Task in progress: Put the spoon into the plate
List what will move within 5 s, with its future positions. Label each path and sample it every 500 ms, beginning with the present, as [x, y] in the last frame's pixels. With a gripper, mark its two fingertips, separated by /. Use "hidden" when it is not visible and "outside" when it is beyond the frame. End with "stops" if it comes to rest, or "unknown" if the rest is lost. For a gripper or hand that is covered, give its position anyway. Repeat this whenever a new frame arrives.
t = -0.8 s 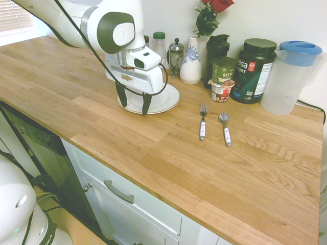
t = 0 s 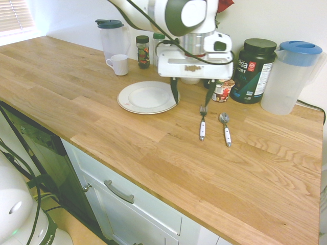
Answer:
white-handled spoon: [226, 129] [226, 129] [226, 129] [228, 130] [231, 131] [198, 111] [160, 88] [146, 85] [141, 90] [142, 94] [143, 95]
robot gripper: [177, 104]/[205, 107] [197, 117]/[222, 119] [217, 130]/[239, 132] [222, 133]/[236, 134] [227, 136]/[234, 136] [194, 115]/[200, 115] [156, 90]/[161, 91] [142, 87]/[146, 88] [136, 92]/[140, 94] [137, 95]/[141, 97] [138, 96]/[142, 98]

